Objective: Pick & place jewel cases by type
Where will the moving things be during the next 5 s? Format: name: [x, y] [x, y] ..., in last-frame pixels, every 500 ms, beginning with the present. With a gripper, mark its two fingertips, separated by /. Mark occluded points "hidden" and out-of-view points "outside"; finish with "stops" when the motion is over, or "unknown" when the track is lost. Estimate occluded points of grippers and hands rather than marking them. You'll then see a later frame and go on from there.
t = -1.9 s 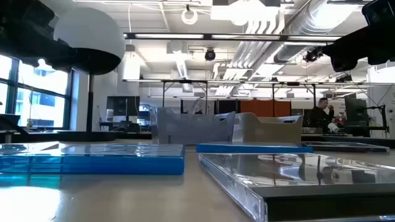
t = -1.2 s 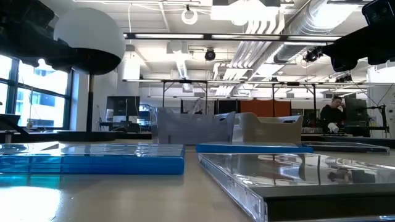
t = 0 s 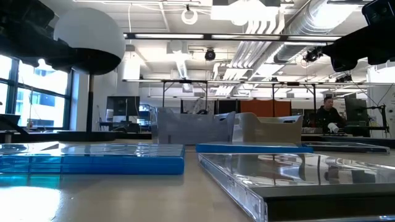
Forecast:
clear jewel case with black tray: [22, 149] [22, 149] [22, 149] [22, 149] [22, 149] [22, 149] [22, 149] [38, 149] [60, 149] [67, 149] [67, 149]
clear jewel case with black tray: [302, 176] [302, 176] [302, 176] [302, 176] [302, 176] [302, 176] [302, 176] [323, 176] [342, 176] [346, 176] [347, 176]
blue Blu-ray case: [100, 157] [100, 157] [100, 157] [100, 157] [100, 157] [100, 157] [100, 157] [135, 156] [160, 157] stops
robot's left gripper: [87, 60]/[75, 55] [87, 57]/[75, 51] [91, 57]/[81, 51] [67, 55]/[58, 42] outside outside outside outside [23, 149]/[43, 144] [60, 142]/[77, 136] [63, 145]/[81, 138]
robot's right gripper: [336, 44]/[325, 49] [336, 44]/[325, 49] [336, 44]/[325, 49] [335, 45]/[324, 49] [331, 18]/[322, 24] [315, 19]/[312, 21] [316, 20]/[313, 19] [310, 31]/[306, 31] [261, 63]/[258, 63] [193, 110]/[187, 104] [157, 136]/[149, 127]

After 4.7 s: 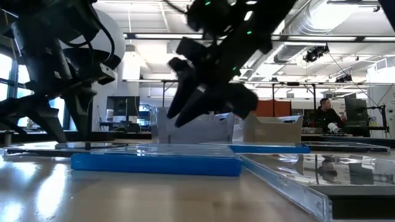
clear jewel case with black tray: [67, 149] [68, 149] [69, 149] [72, 150] [75, 150] [75, 150] [78, 150] [89, 151] [102, 147] [117, 140] [133, 136]
clear jewel case with black tray: [347, 176] [347, 176] [347, 176] [357, 176] [367, 177] [367, 177] [367, 177] [367, 177] [368, 177] [371, 177] [372, 176]
blue Blu-ray case: [164, 158] [163, 158] [162, 158] [181, 158] [199, 158] [199, 158] [199, 158] [200, 158] [206, 158] [214, 157] [221, 156]
blue Blu-ray case: [254, 148] [254, 148] [254, 148] [254, 148] [254, 148] [254, 148] [254, 148] [254, 148] [256, 148] [260, 148] [263, 148]
robot's left gripper: [61, 144]/[80, 136] [67, 145]/[84, 138] [85, 137]/[100, 129] [78, 126]/[88, 120] [75, 130]/[86, 124] [58, 136]/[70, 132] [49, 143]/[61, 140] [66, 153]/[79, 148] [81, 151]/[93, 145] [91, 144]/[102, 137] [126, 125]/[137, 115]
robot's right gripper: [176, 124]/[169, 117] [154, 139]/[146, 130] [158, 132]/[151, 124] [210, 157]/[196, 152] [191, 109]/[179, 101] [157, 142]/[146, 131] [154, 149]/[143, 137] [162, 154]/[150, 143] [157, 149]/[146, 138] [162, 133]/[152, 122] [210, 133]/[195, 125]

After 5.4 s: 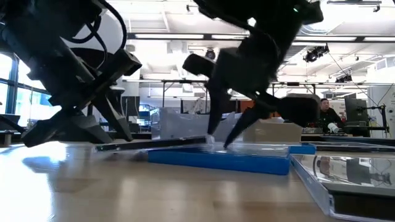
clear jewel case with black tray: [151, 144] [154, 139] [158, 131] [173, 115] [197, 111] [201, 85] [201, 104] [202, 120] [197, 128] [197, 131] [197, 133]
blue Blu-ray case: [223, 156] [201, 156] [193, 156] [193, 156] [211, 156] stops
robot's left gripper: [117, 150]/[128, 140] [131, 151]/[142, 143] [137, 148]/[147, 140] [150, 130]/[160, 120] [165, 104]/[172, 94] [171, 44]/[174, 34] [161, 27]/[162, 18] [159, 34]/[161, 25] [158, 36]/[160, 27] [161, 29]/[162, 20] [172, 34]/[172, 24]
robot's right gripper: [227, 143]/[213, 134] [208, 146]/[196, 135] [197, 134]/[190, 125] [204, 110]/[203, 108] [227, 103]/[226, 102] [226, 75]/[226, 75] [216, 104]/[215, 103] [219, 111]/[216, 106] [228, 105]/[223, 94] [296, 82]/[290, 77] [353, 119]/[347, 116]

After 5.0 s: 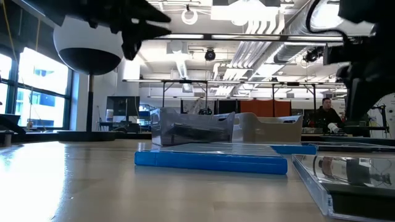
clear jewel case with black tray: [372, 176] [372, 176] [372, 176] [368, 176] [364, 176] [357, 176] [336, 175] [327, 174] [329, 172] [329, 163] [294, 159]
blue Blu-ray case: [211, 156] [211, 156] [211, 156] [211, 156] [211, 156] [210, 156] [206, 155] [203, 155] [201, 155] stops
robot's left gripper: [172, 34]/[172, 24] [178, 54]/[178, 45] [193, 27]/[193, 7] [268, 37]/[286, 3] [254, 169]/[281, 147] [285, 191]/[318, 167] [236, 148]/[260, 129] [235, 179]/[259, 164] [246, 173]/[271, 157] [275, 122]/[302, 96] [219, 147]/[241, 134]
robot's right gripper: [353, 119]/[347, 116] [316, 121]/[311, 120] [349, 106]/[328, 107] outside outside outside outside outside/[386, 140] outside/[372, 131] outside/[375, 123] [347, 146]/[313, 116]

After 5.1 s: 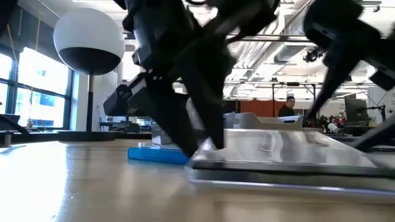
clear jewel case with black tray: [287, 158] [260, 155] [262, 155] [262, 155] [262, 155] [262, 155] [272, 155] [287, 153] [294, 149] [304, 157] [296, 143]
blue Blu-ray case: [199, 154] [207, 152] [207, 152] [207, 152] [207, 152] [207, 152] [204, 152] [201, 152] stops
robot's left gripper: [199, 156]/[219, 148] [184, 128]/[198, 122] [184, 113]/[194, 106] [142, 34]/[147, 17] [145, 100]/[158, 89] [183, 130]/[196, 121] [187, 152]/[203, 143] [203, 152]/[220, 140] [210, 154]/[229, 139] [231, 163]/[250, 148] [258, 141]/[275, 123]
robot's right gripper: [335, 143]/[302, 114] [315, 142]/[288, 117] [317, 142]/[291, 117] [342, 88]/[315, 76] [349, 122]/[318, 110] [339, 151]/[310, 133] [324, 151]/[298, 133] [319, 165]/[292, 144] [320, 162]/[295, 140] [325, 161]/[300, 140] [339, 162]/[314, 140]

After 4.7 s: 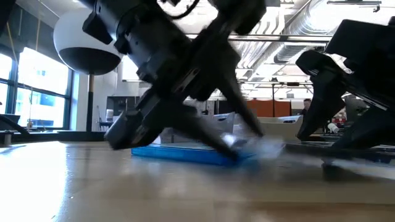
clear jewel case with black tray: [315, 154] [283, 136] [256, 121] [250, 124] [255, 103] [227, 68] [199, 80] [180, 101] [188, 112] [196, 124] [199, 128]
robot's left gripper: [247, 150]/[266, 133] [270, 118]/[284, 103] [263, 129]/[276, 116] [259, 133]/[263, 130] [267, 109]/[269, 107] [235, 57]/[236, 56] [195, 90]/[196, 89] [181, 108]/[183, 108] [183, 103]/[187, 103] [214, 38]/[219, 31] outside
robot's right gripper: [326, 162]/[302, 141] [330, 157]/[307, 137] [313, 150]/[294, 130] [312, 133]/[297, 113] [377, 31]/[348, 29] outside outside [333, 3]/[318, 8] [336, 8]/[319, 12] [344, 10]/[324, 17] [323, 38]/[310, 40]

